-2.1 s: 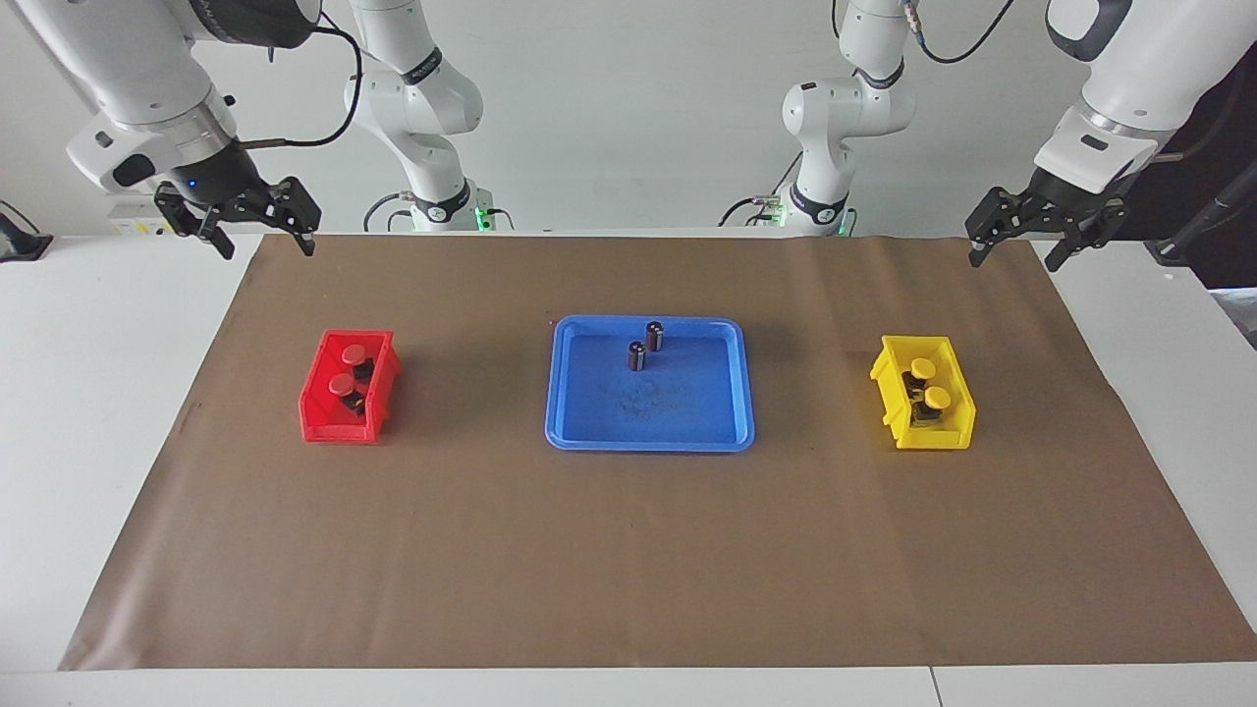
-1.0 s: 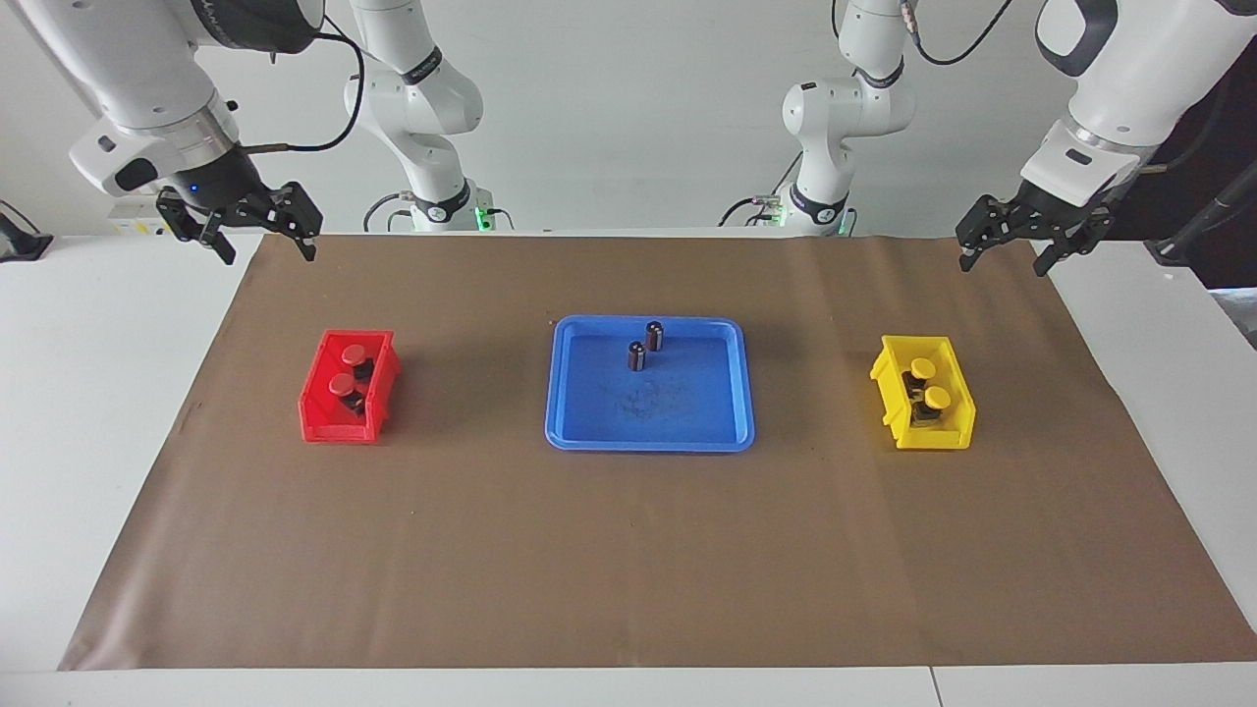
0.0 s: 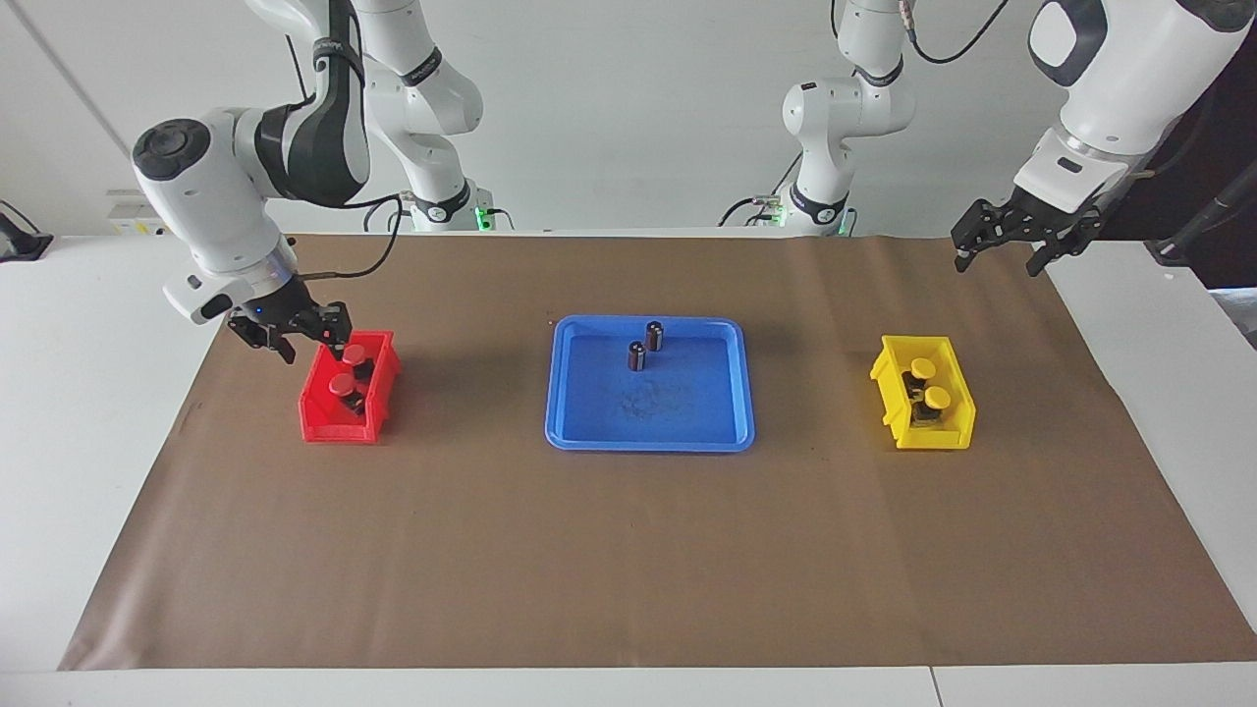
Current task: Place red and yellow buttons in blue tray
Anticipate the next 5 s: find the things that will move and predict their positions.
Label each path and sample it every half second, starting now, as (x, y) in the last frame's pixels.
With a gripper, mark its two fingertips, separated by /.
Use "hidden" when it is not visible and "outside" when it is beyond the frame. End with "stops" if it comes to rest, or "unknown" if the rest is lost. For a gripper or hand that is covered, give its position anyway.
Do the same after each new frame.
red push button: (348, 393) (348, 393) (348, 393) (348, 393) (345, 387) (345, 373) (483, 378) (602, 390) (629, 390) stops
yellow push button: (931, 405) (931, 405) (931, 405) (931, 405) (931, 405) (931, 405) (931, 405) (931, 405) (931, 405) (931, 393) (931, 370)
robot's left gripper: (965, 267)/(1032, 270) (963, 267)/(1030, 270) (960, 267)/(1026, 270) (959, 268)/(1025, 271) (958, 267)/(1024, 270) (957, 293)/(1022, 295) (944, 359)/(993, 359) (933, 403)/(975, 401) (920, 404)/(961, 403) (930, 406)/(954, 405) (927, 361)/(954, 359)
robot's right gripper: (293, 359)/(338, 357) (301, 387)/(343, 386) (320, 389)/(359, 388) (328, 390)/(365, 390) (335, 389)/(359, 388) (310, 362)/(337, 361) (475, 382)/(503, 384) (602, 383)/(628, 385) (621, 384)/(645, 386) (624, 384)/(648, 385) (559, 375)/(617, 384)

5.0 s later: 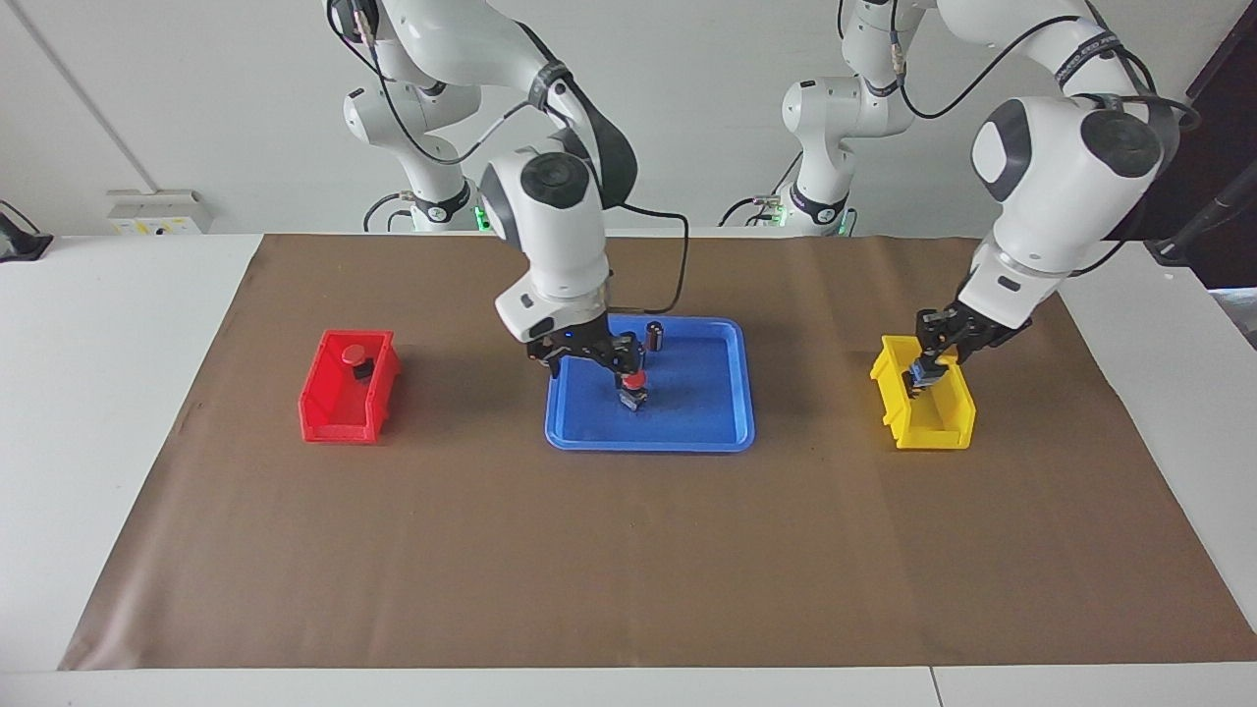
red push button: (357, 363) (357, 363) (357, 363) (357, 363) (357, 363) (357, 363) (357, 363) (357, 363) (357, 363) (362, 359) (424, 359)
yellow push button: (931, 369) (740, 375) (675, 386) stops
robot's left gripper: (922, 361)/(949, 359) (725, 372)/(748, 369) (666, 386)/(688, 382) (657, 385)/(700, 377) (742, 359)/(797, 354) (917, 331)/(979, 332) (946, 282)/(1011, 283) (941, 281)/(1006, 283) (940, 281)/(1005, 283) (940, 281)/(1005, 283) (935, 296)/(999, 298)
robot's right gripper: (554, 375)/(612, 384) (313, 353)/(376, 353) (298, 358)/(347, 359) (326, 350)/(368, 350) (329, 354)/(366, 353) (331, 356)/(366, 354) (331, 358)/(363, 356) (333, 359)/(365, 357) (339, 362)/(370, 360) (332, 354)/(356, 352) (415, 353)/(442, 353)

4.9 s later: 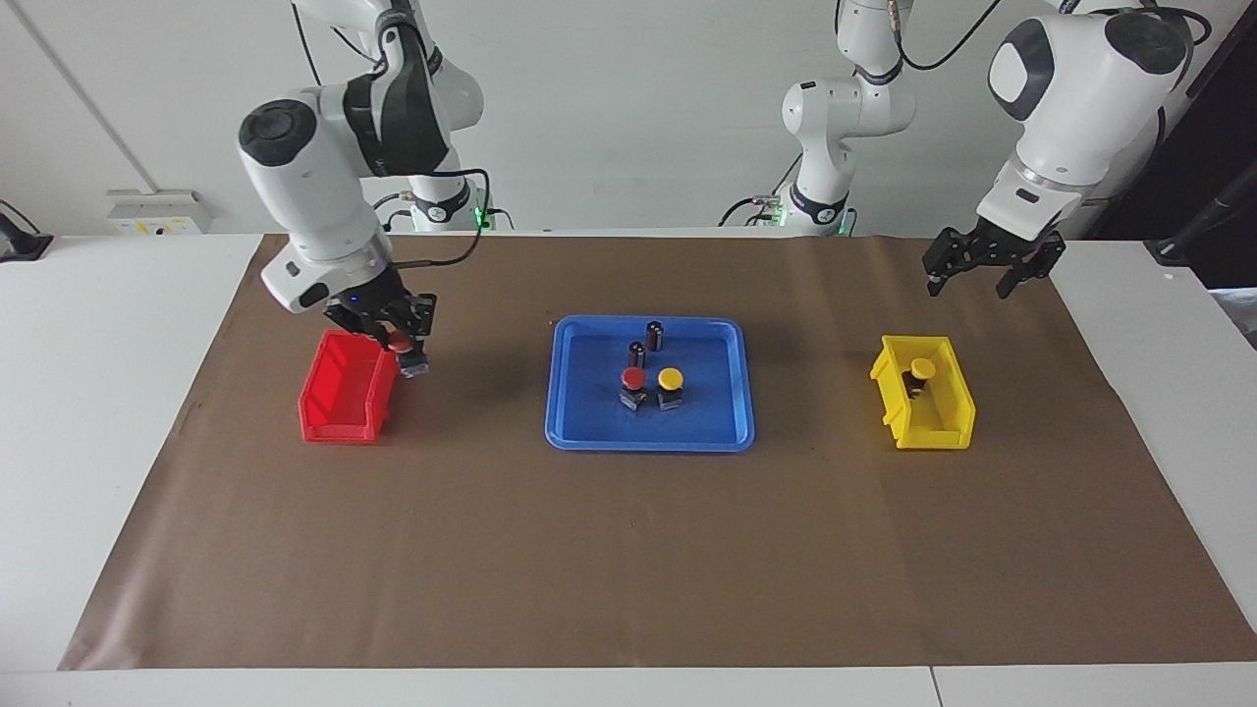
red push button: (407, 355) (558, 383) (573, 383) stops
yellow push button: (917, 377) (917, 377) (917, 377) (917, 377) (919, 375) (938, 356) (771, 357) (732, 381) (721, 392) stops
robot's left gripper: (937, 292)/(1001, 293) (907, 339)/(957, 340) (902, 361)/(946, 361) (905, 369)/(944, 368) (913, 371)/(945, 370) (948, 352)/(973, 352) (757, 348)/(781, 345) (722, 381)/(744, 377) (710, 383)/(751, 375) (747, 339)/(804, 337) (891, 269)/(954, 268)
robot's right gripper: (391, 347)/(418, 347) (546, 379)/(571, 381) (562, 378)/(585, 380) (561, 381)/(586, 383) (500, 367)/(557, 376) (315, 301)/(380, 315) (213, 248)/(281, 260) (188, 245)/(255, 256) stops

